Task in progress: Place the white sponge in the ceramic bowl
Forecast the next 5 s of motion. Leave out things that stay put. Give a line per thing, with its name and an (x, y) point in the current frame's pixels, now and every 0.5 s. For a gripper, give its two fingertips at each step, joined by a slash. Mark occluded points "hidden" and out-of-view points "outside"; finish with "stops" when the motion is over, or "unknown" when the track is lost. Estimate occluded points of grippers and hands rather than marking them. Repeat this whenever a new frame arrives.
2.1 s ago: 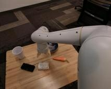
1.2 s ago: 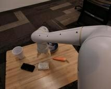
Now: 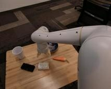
robot's right gripper: (39, 58)/(50, 57) (39, 58)/(50, 57) (39, 58)/(50, 57) (39, 58)/(50, 57) (37, 58)/(47, 56) (30, 62)/(40, 56) (32, 66)/(41, 57) (32, 66)/(41, 57) (33, 67)/(40, 57) (37, 68)/(41, 58) (39, 69)/(40, 59)

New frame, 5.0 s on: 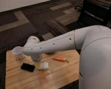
white sponge: (44, 66) (44, 66) (44, 66) (44, 66) (44, 66) (44, 66) (44, 66) (43, 66) (44, 65) (46, 60) (49, 56)
robot's right gripper: (39, 69)/(40, 59) (40, 70)/(40, 60) (39, 71)/(40, 61) (40, 72)/(41, 62) (41, 72)/(42, 62) (42, 72)/(43, 62) (43, 73)/(43, 63) (43, 72)/(43, 64) (43, 66)/(43, 65) (48, 59)/(48, 59) (48, 58)/(49, 58)

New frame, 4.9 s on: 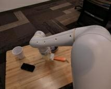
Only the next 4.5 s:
white sponge: (48, 56) (51, 53) (54, 50) (55, 45) (51, 43) (49, 43) stops
robot's right gripper: (48, 58)/(49, 58) (51, 56)/(51, 56) (54, 51)/(55, 50) (54, 46)/(54, 46) (51, 45)/(51, 44) (49, 48)/(49, 43) (49, 48)/(49, 44) (49, 48)/(49, 44) (49, 49)/(49, 42) (49, 50)/(48, 41)

